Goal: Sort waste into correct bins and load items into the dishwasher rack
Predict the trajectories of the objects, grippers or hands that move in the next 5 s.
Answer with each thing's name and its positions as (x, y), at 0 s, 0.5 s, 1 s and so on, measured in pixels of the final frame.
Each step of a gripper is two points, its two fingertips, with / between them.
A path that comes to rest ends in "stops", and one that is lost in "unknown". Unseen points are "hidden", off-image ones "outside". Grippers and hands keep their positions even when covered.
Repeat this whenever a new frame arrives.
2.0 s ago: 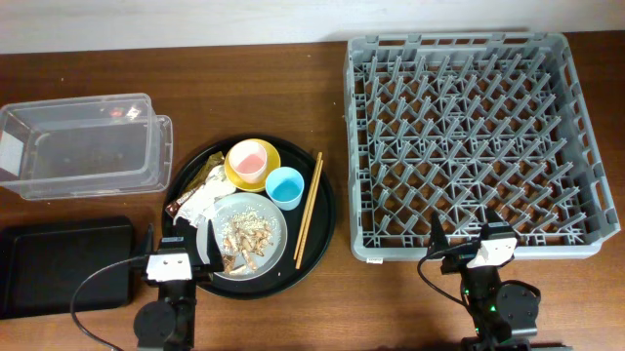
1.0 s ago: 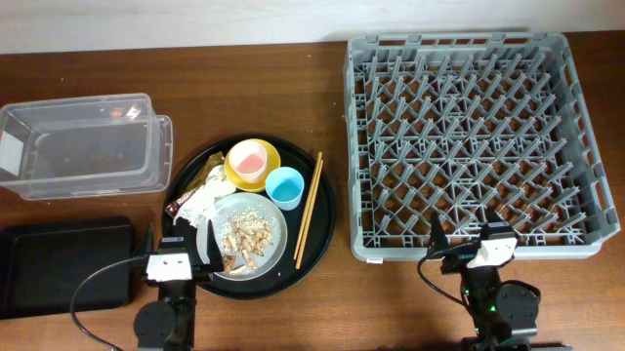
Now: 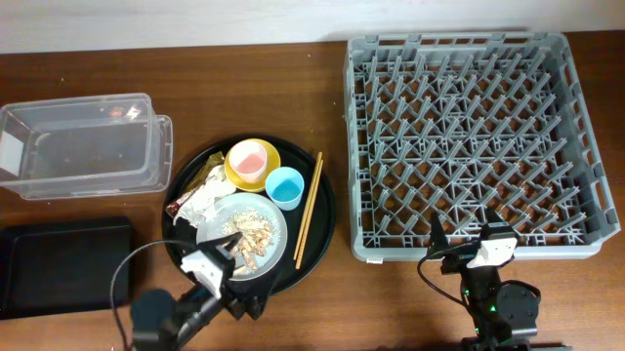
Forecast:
crumpled white napkin: (204, 197) (204, 197) (204, 197) (199, 186) (118, 154) (103, 150) (109, 155) stops
gold and brown wrapper: (194, 184) (194, 184) (193, 183) hidden (193, 187) hidden hidden hidden (102, 137) (111, 138) (111, 138)
left gripper: (241, 234)/(281, 272) (218, 193)/(231, 225) (209, 176)/(210, 201) (201, 177)/(201, 194) (116, 147)/(123, 160) (131, 152)/(139, 165) (176, 169)/(183, 181) (175, 165)/(181, 176) (104, 133)/(112, 142) (86, 84)/(98, 137) (151, 136)/(163, 174)

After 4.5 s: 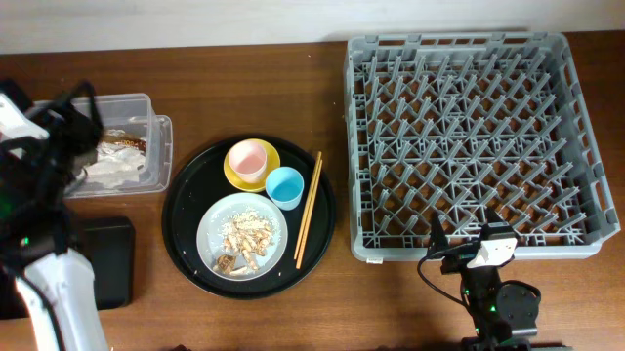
light grey plate: (242, 236) (242, 236) (242, 236) (242, 236) (205, 238) (168, 240) (62, 214) (64, 214) (70, 221) (81, 217) (126, 192)
rice and food scraps: (245, 241) (245, 241) (245, 241) (245, 241) (210, 243) (175, 246) (72, 224) (73, 259) (74, 276) stops
left gripper: (86, 84)/(98, 137) (151, 136)/(163, 174) (215, 188)/(228, 211) (280, 240)/(294, 248) (244, 232)/(256, 238) (208, 224)/(219, 229) (99, 182)/(106, 189) (67, 183)/(69, 193) (51, 190)/(49, 201) (52, 190)/(49, 201) (101, 170)/(104, 179)

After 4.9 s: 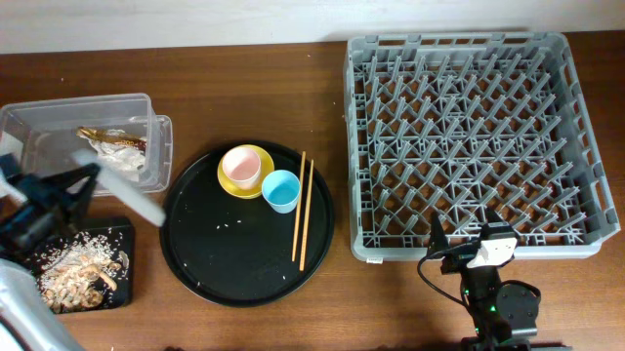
light grey plate: (119, 188) (167, 216) (215, 245) (222, 249) stops
blue cup: (281, 191) (281, 191) (281, 191) (281, 191) (281, 191) hidden hidden hidden hidden hidden (432, 112)
left gripper: (95, 167)/(95, 177) (145, 189)/(160, 188) (195, 211)/(226, 198) (72, 255)/(94, 226) (24, 293)/(40, 251) outside outside outside outside outside outside
right gripper: (435, 216)/(490, 209) (435, 216)/(490, 209) (435, 216)/(490, 209) (435, 216)/(490, 209) (412, 234)/(425, 220) (366, 228)/(374, 214) (317, 219)/(328, 206) (268, 209)/(281, 198) (315, 177)/(324, 168) (376, 142)/(382, 135) (437, 107)/(440, 102)

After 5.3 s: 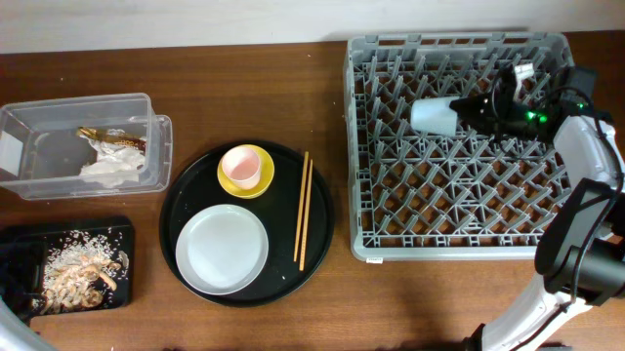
blue cup: (435, 116) (438, 126) (447, 136) (456, 146) stops
pink cup: (241, 167) (241, 167) (241, 167) (241, 167) (241, 167) (249, 162) (307, 126) (366, 89) (409, 69) (422, 80) (436, 93)
right gripper: (449, 106)/(451, 101) (442, 122)/(445, 116) (352, 144)/(352, 131) (261, 166)/(260, 145) (231, 179)/(234, 162) (232, 181)/(241, 170) (299, 133)/(306, 124) (366, 85)/(370, 77) (417, 57)/(419, 50) (436, 69)/(438, 63) (464, 78)/(464, 71)

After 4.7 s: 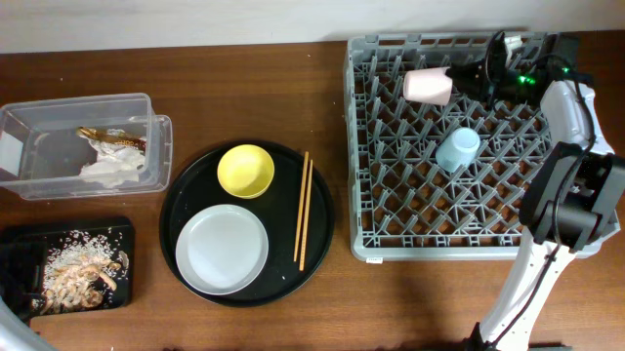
pink cup: (428, 86) (443, 99) (449, 105) stops
yellow bowl: (246, 172) (246, 172) (246, 172) (246, 172) (246, 172) (291, 163) (366, 148) (428, 140) (436, 159) (445, 179) (446, 184)
right gripper: (445, 74)/(447, 69) (481, 81)/(479, 73) (466, 94)/(468, 86) (386, 98)/(391, 84) (270, 151)/(278, 139) (270, 169)/(279, 162) (354, 137)/(360, 131) (425, 117)/(429, 111) (439, 139)/(443, 133) (454, 161)/(457, 155) (434, 174)/(441, 168)

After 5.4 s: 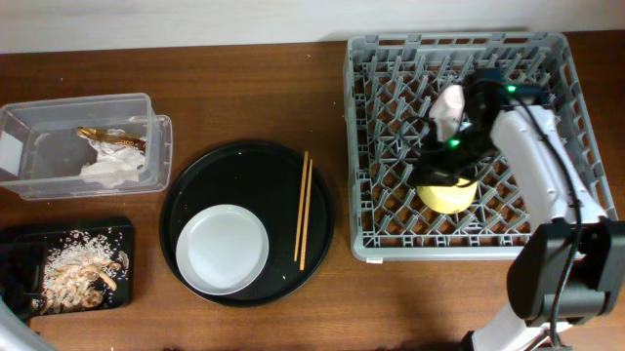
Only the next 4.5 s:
wooden chopstick: (301, 207) (301, 207) (301, 207) (302, 208) (302, 208) (302, 208) (304, 209) (331, 161) (377, 150) (395, 146)
wooden chopstick: (307, 215) (311, 209) (315, 203) (319, 197) (349, 150) (379, 102) stops
right gripper: (411, 182)/(422, 175) (379, 182)/(389, 178) (347, 182)/(357, 180) (314, 182)/(324, 182) (312, 166)/(323, 165) (309, 150)/(322, 148) (299, 184)/(312, 185) (325, 149)/(334, 149) (386, 128)/(402, 131) (497, 113)/(513, 111)

